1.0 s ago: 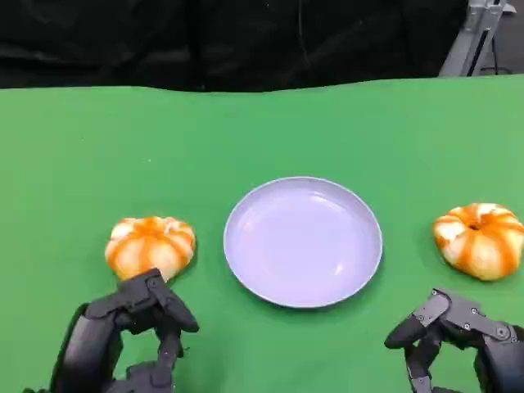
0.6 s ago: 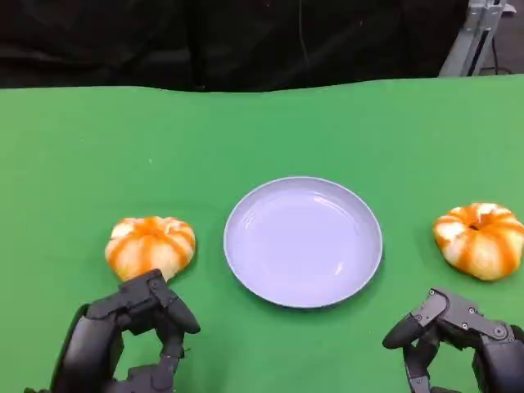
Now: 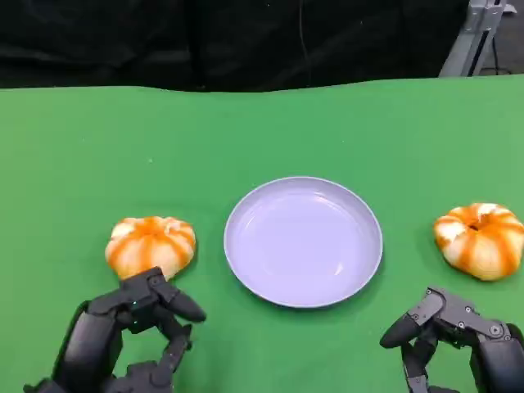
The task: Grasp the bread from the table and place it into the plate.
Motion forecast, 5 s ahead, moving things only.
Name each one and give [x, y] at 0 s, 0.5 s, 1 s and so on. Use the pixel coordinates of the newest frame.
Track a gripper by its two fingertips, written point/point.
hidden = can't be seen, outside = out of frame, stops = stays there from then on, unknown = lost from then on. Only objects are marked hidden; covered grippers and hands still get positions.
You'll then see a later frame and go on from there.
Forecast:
orange striped bread roll: [151, 250] [151, 250] [151, 250] [151, 248] [154, 244] [153, 244] [198, 184] [234, 189] [264, 213] [294, 237] [294, 237]
left gripper: [189, 327]/[205, 318] [187, 312]/[199, 235] [162, 283]/[186, 208] [163, 273]/[186, 218] [172, 265]/[187, 229] [174, 266]/[187, 236] [230, 205]/[237, 189] [258, 207]/[275, 175] [277, 230]/[307, 171] [295, 252]/[340, 168] [244, 271]/[283, 223]

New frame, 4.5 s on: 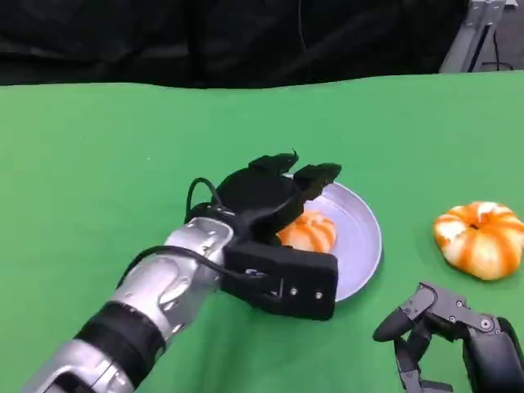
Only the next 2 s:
left gripper: [295, 252]/[340, 168] [244, 271]/[283, 223] [194, 289]/[227, 277] [176, 302]/[200, 298] [170, 309]/[189, 306]
right gripper: [398, 340]/[373, 337] [399, 341]/[374, 338] [400, 342]/[376, 340] [406, 345]/[382, 342] [411, 347]/[386, 344]

